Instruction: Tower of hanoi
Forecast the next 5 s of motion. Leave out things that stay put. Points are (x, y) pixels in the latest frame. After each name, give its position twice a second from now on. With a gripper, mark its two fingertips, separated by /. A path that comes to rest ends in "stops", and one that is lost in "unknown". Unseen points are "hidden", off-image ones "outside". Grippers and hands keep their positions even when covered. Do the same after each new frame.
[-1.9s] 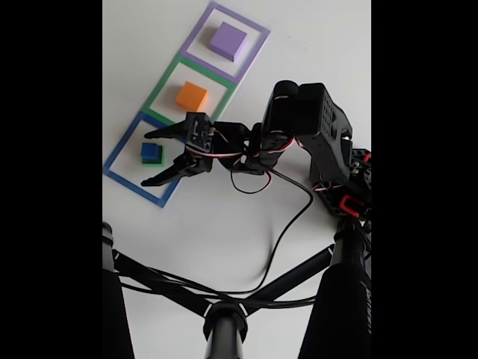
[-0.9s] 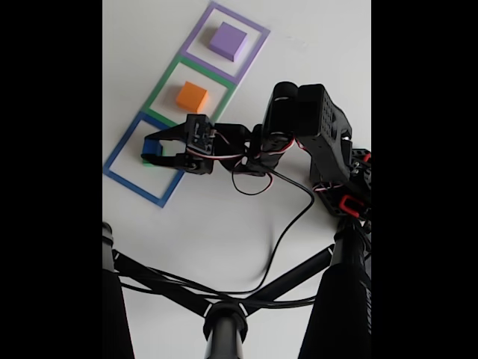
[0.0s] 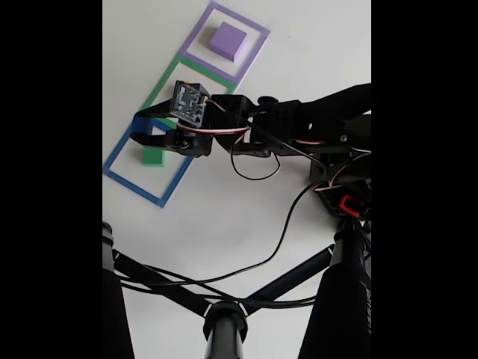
small blue cube: (141, 126) (175, 55) (246, 4) hidden (255, 21) (248, 22) (240, 25) (235, 30) (231, 34) stops
black robot gripper: (135, 115)/(131, 135) (170, 43)/(161, 66) (240, 0)/(229, 16) (263, 0)/(249, 5) (265, 8)/(249, 15) (252, 13)/(236, 25) (243, 16)/(228, 27) (238, 20)/(224, 31) (233, 25)/(220, 35) (233, 21)/(210, 38) (231, 17)/(209, 35)

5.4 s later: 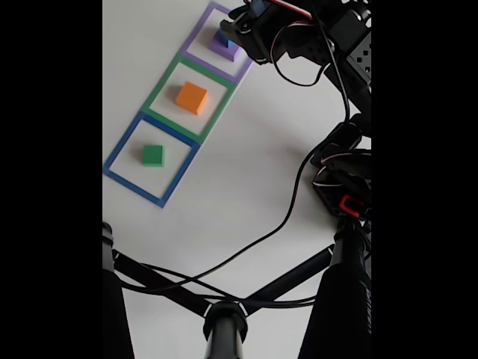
black robot gripper: (229, 14)/(220, 25) (243, 58)/(238, 70) (230, 86)/(221, 124) (187, 110)/(181, 174) (177, 112)/(172, 174) (168, 120)/(164, 179) (162, 127)/(158, 183) (156, 133)/(154, 187) (151, 139)/(149, 191) (148, 144)/(144, 179) (145, 144)/(142, 168)

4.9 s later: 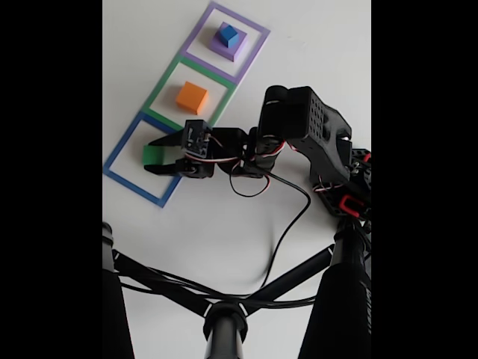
green cube: (154, 156) (141, 154) (146, 120) (186, 79) (205, 68) (199, 74) (193, 79) (188, 86) (191, 91) stops
black robot gripper: (148, 144)/(144, 168) (135, 142)/(131, 168) (141, 107)/(135, 135) (185, 65)/(173, 97) (205, 54)/(191, 85) (199, 61)/(185, 87) (193, 68)/(179, 90) (189, 74)/(176, 95) (190, 79)/(178, 99) stops

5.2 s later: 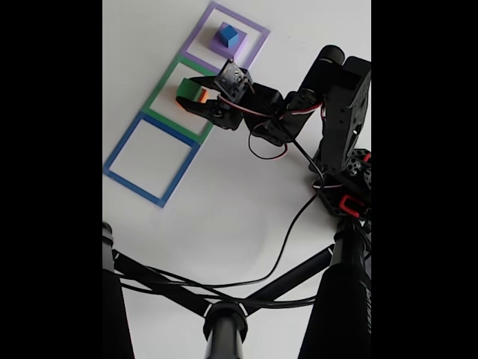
black robot gripper: (189, 79)/(176, 99) (189, 79)/(173, 109) (181, 66)/(161, 100) (183, 51)/(175, 67) (215, 39)/(209, 49) (246, 23)/(239, 34) (273, 11)/(265, 21) (288, 2)/(261, 24) (262, 15)/(228, 40) (252, 20)/(218, 43) (248, 22)/(216, 43)

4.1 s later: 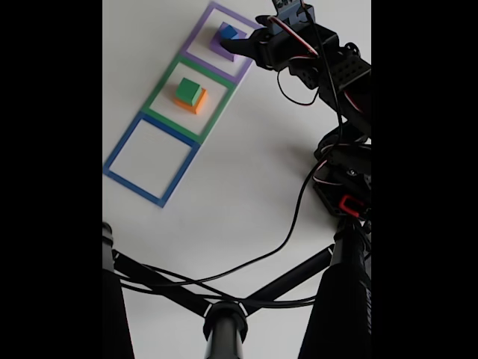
small blue cube: (229, 36) (229, 36) (229, 36) (230, 35) (235, 33) (233, 29) (227, 21) (230, 6) (235, 31) (205, 77) (188, 83)
black robot gripper: (255, 19)/(220, 43) (251, 20)/(218, 43) (247, 22)/(215, 43) (244, 23)/(215, 42) (241, 24)/(224, 37) (237, 21)/(223, 33) (232, 14)/(217, 28) (234, 3)/(220, 17) (238, 21)/(223, 43) (207, 67)/(195, 87) (189, 73)/(178, 91)

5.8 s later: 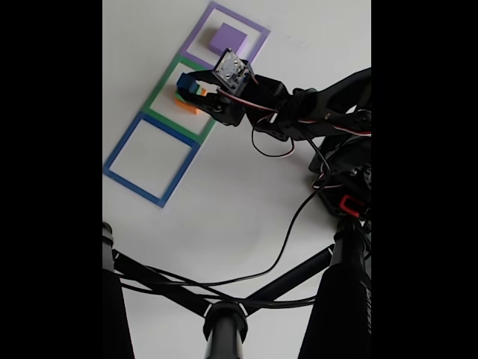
black robot gripper: (188, 73)/(178, 91) (184, 68)/(171, 89) (180, 63)/(164, 88) (176, 58)/(158, 87) (207, 28)/(202, 38) (282, 7)/(273, 16) (304, 1)/(272, 26) (294, 14)/(244, 44) (281, 20)/(230, 52) (269, 22)/(221, 57) (256, 24)/(212, 62)

